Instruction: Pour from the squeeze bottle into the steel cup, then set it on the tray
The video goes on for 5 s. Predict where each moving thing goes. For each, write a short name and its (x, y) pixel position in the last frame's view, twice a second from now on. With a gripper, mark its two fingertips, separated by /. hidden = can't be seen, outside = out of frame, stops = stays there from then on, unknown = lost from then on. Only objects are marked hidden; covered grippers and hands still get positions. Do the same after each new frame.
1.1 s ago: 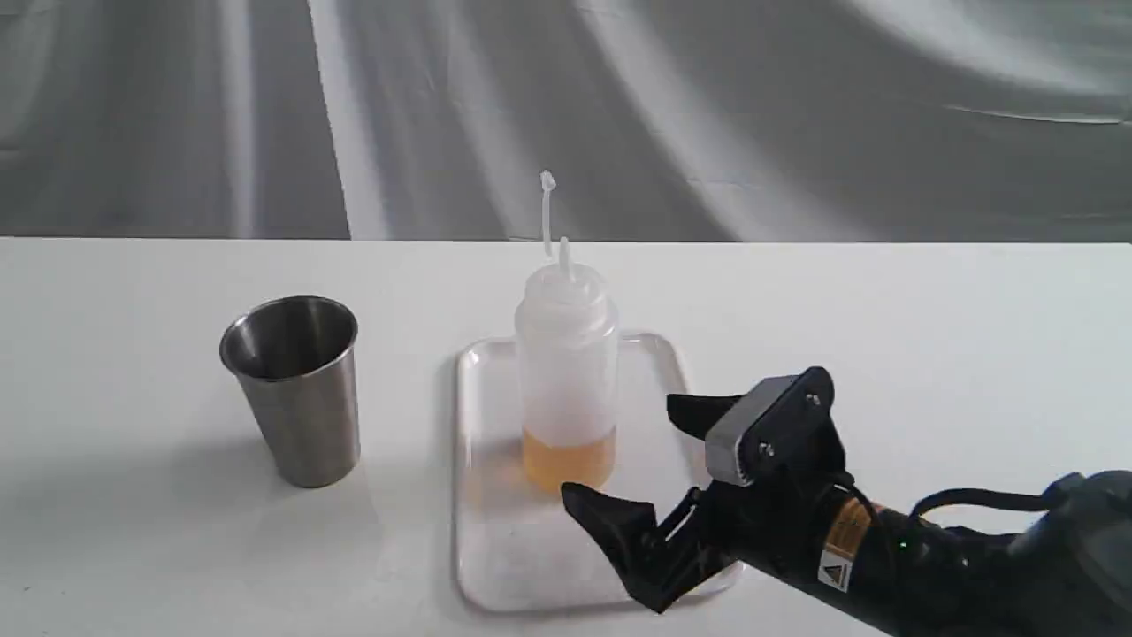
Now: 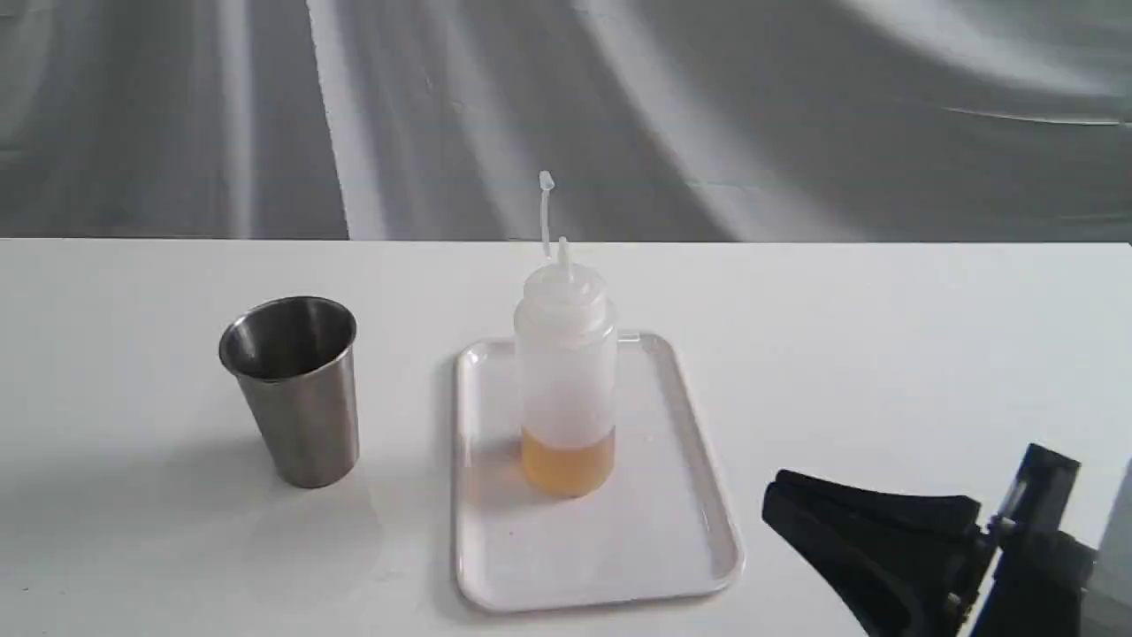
robot's right gripper: (781, 489)/(781, 489) (946, 423)/(946, 423) (1109, 418)/(1109, 418) outside outside outside outside outside outside outside outside

